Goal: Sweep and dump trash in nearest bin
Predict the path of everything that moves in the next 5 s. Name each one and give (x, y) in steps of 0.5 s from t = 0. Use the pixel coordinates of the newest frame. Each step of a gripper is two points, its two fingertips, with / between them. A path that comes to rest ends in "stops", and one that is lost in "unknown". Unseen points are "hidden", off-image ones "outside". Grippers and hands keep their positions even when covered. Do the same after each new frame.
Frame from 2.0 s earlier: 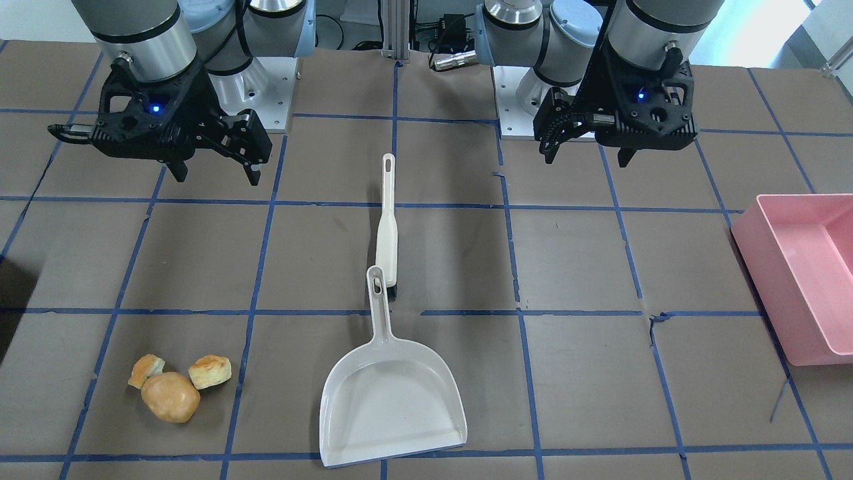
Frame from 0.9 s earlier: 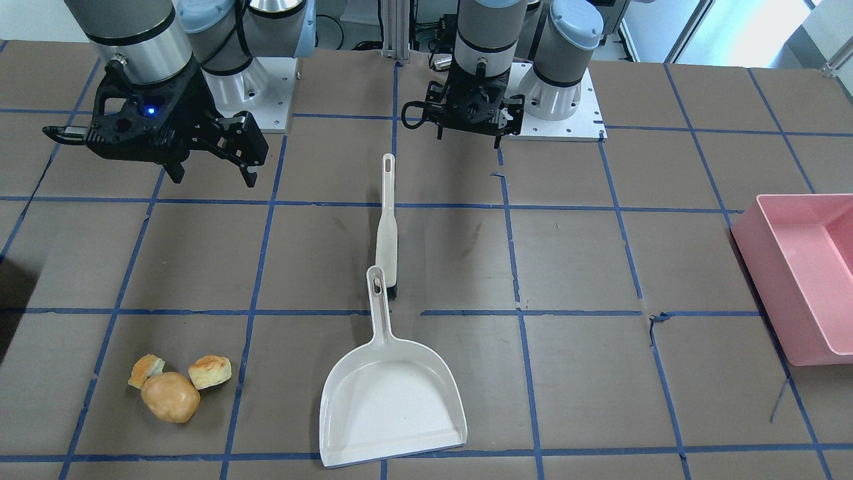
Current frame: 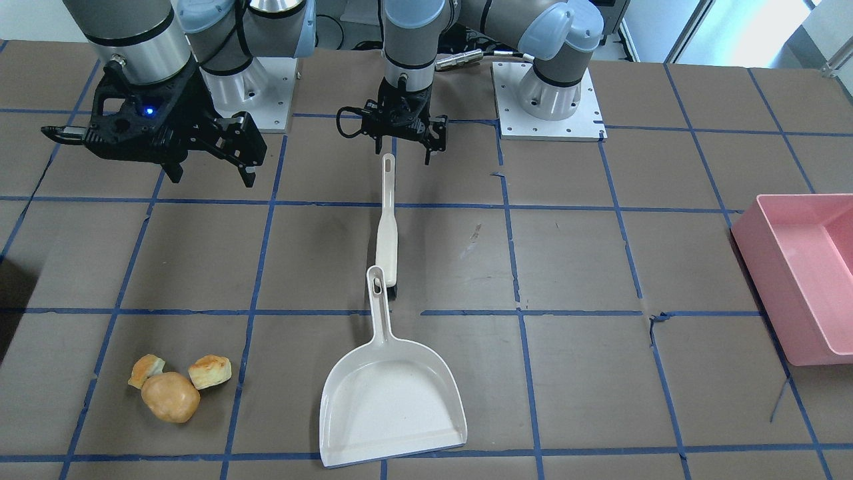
white hand brush: (386, 227) (386, 227) (386, 227) (386, 227) (386, 227) (386, 227) (392, 220) (399, 213) (425, 204) (456, 214) (479, 221)
robot's left gripper: (426, 163)/(381, 154) (415, 171)/(371, 165) (406, 177)/(364, 172) (405, 179)/(369, 174) (405, 182)/(373, 177) (399, 183)/(380, 180) (396, 181)/(384, 179) (407, 167)/(394, 165) (442, 150)/(429, 148) (474, 157)/(460, 155) (495, 167)/(481, 165)
robot's right gripper: (249, 183)/(183, 179) (249, 183)/(183, 178) (252, 184)/(186, 180) (252, 185)/(186, 181) (252, 185)/(186, 181) (251, 188)/(184, 184) (251, 191)/(184, 187) (255, 206)/(188, 205) (272, 241)/(213, 243) (332, 252)/(276, 260) (387, 275)/(335, 285)

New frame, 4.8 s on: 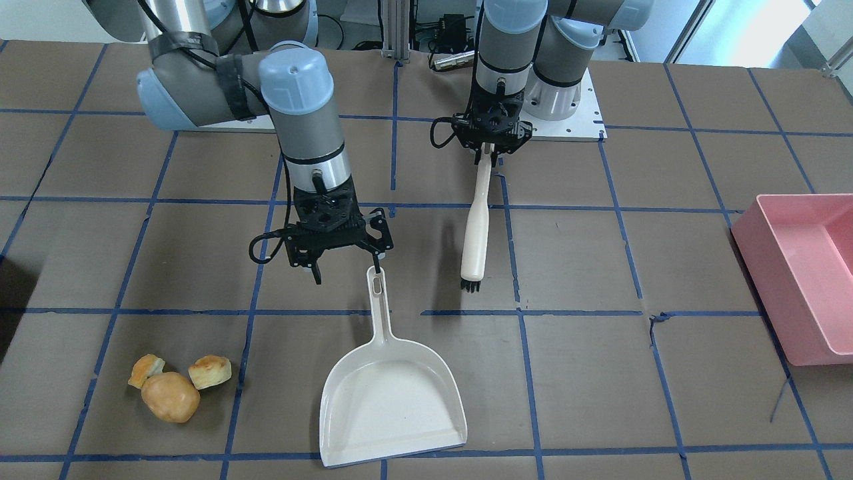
white hand brush: (477, 220) (482, 223) (488, 226) (490, 228) (478, 236) (439, 263) (400, 290) (355, 319) (284, 359) (256, 366) (238, 364)
white dustpan: (392, 383) (392, 383) (392, 383) (393, 385) (360, 386) (245, 377) (131, 368) (37, 362) (39, 374) (44, 370) (50, 369)
robot's left gripper: (491, 165)/(477, 163) (498, 169)/(484, 167) (503, 171)/(489, 169) (503, 171)/(489, 169) (504, 171)/(490, 169) (499, 177)/(484, 175) (460, 201)/(445, 199) (374, 240)/(357, 238) (306, 277)/(289, 276) (276, 289)/(259, 288) (260, 295)/(244, 294)
robot's right gripper: (374, 271)/(321, 280) (397, 286)/(348, 297) (403, 289)/(358, 300) (390, 295)/(372, 299) (352, 294)/(332, 299) (205, 258)/(181, 267) (22, 246)/outside outside outside outside outside

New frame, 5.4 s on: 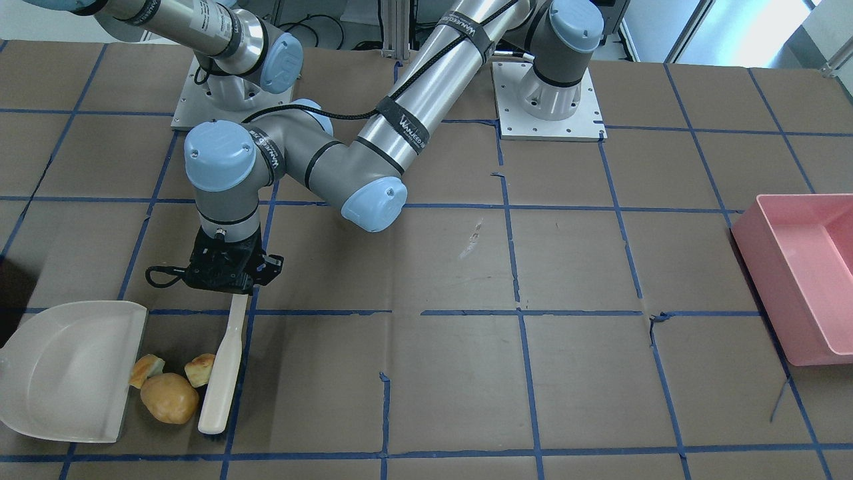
white hand brush: (224, 361) (205, 359) (185, 356) (170, 351) (161, 344) (152, 336) (143, 331) (136, 331) (130, 333) (142, 352) (186, 352)
white dustpan: (55, 369) (67, 371) (79, 374) (89, 375) (96, 377) (103, 379) (109, 380) (113, 382) (116, 383) (115, 383) (99, 381)
round brown bun: (169, 399) (154, 404) (138, 409) (127, 413) (122, 416) (117, 419) (115, 422) (121, 422) (126, 423) (121, 421) (100, 417)
pale bread chunk: (147, 371) (145, 367) (144, 363) (141, 360) (139, 358) (136, 356) (138, 356) (147, 361) (156, 365) (153, 365) (134, 362)
golden bread chunk: (203, 369) (189, 356) (176, 343) (168, 334) (169, 328) (169, 322) (169, 320) (166, 323) (163, 327) (153, 333) (130, 333)
robot's left gripper: (251, 294)/(236, 292) (237, 290)/(221, 288) (212, 293)/(196, 291) (202, 284)/(186, 282) (195, 272)/(179, 270) (187, 264)/(171, 261) (181, 263)/(165, 260) (172, 260)/(155, 257) (169, 262)/(152, 259) (172, 274)/(155, 271) (206, 291)/(187, 289)
robot's right gripper: outside outside outside outside outside outside outside (5, 377)/outside (6, 377)/outside (6, 376)/outside outside

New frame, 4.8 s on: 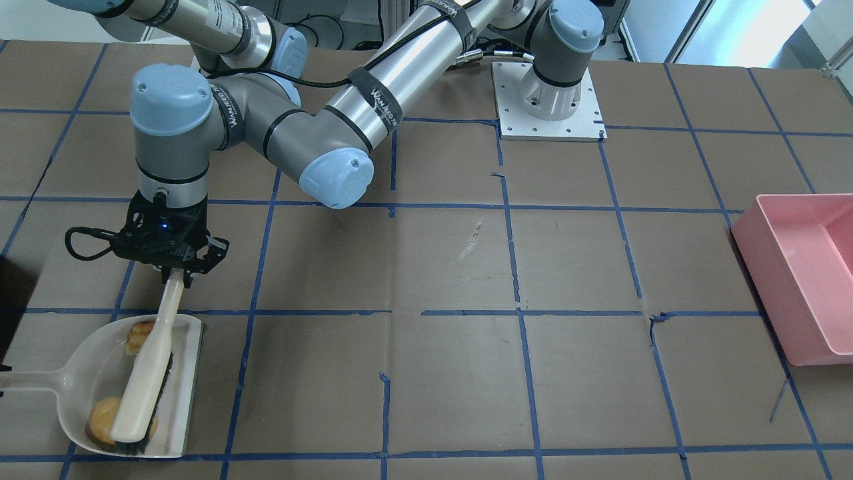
white hand brush: (149, 364) (259, 328) (369, 291) (405, 257) (405, 241) (397, 238) (390, 236) (383, 234) (376, 233) stops
white dustpan: (115, 384) (67, 375) (20, 365) hidden hidden hidden hidden hidden hidden hidden (31, 274)
round brown bun: (117, 420) (66, 410) (14, 400) hidden hidden hidden hidden hidden hidden hidden hidden
pale bread chunk: (152, 365) (100, 354) (48, 343) hidden hidden hidden hidden hidden hidden hidden hidden
golden bread chunk: (145, 337) (101, 324) (56, 310) hidden hidden hidden hidden hidden hidden hidden hidden
robot's left gripper: (187, 286)/(169, 284) (282, 287)/(265, 287) (387, 233)/(372, 233) (418, 190)/(404, 189) (413, 181)/(399, 180) (406, 179)/(393, 177) (404, 181)/(391, 180) (413, 181)/(385, 179) (414, 183)/(381, 180) (418, 184)/(379, 180) (439, 196)/(396, 194)
robot's right gripper: (3, 374)/outside outside outside outside outside outside outside outside outside outside outside

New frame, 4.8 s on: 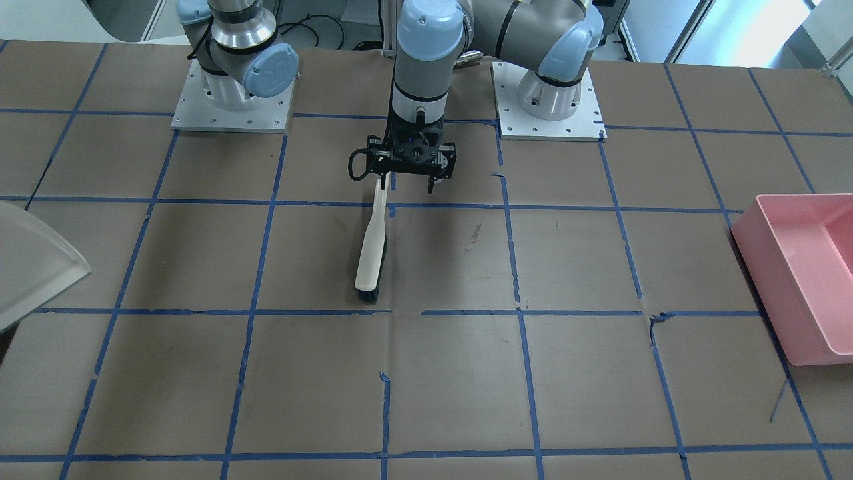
white dustpan: (7, 264) (79, 292) (152, 320) (224, 348) (296, 365) (354, 387) (381, 401) stops
robot's left gripper: (426, 191)/(384, 188) (480, 194)/(433, 192) (559, 168)/(500, 166) (623, 140)/(557, 141) (639, 146)/(574, 145) (654, 152)/(588, 153) (648, 162)/(582, 162) (624, 164)/(558, 161) stops
robot's right gripper: outside outside (103, 234)/(79, 242) (195, 246)/(171, 252) (278, 263)/(255, 268) (357, 291)/(335, 294) (389, 314)/(369, 316) (395, 319)/(376, 320) (396, 314)/(376, 315) (398, 302)/(347, 301) (338, 269)/(275, 264)

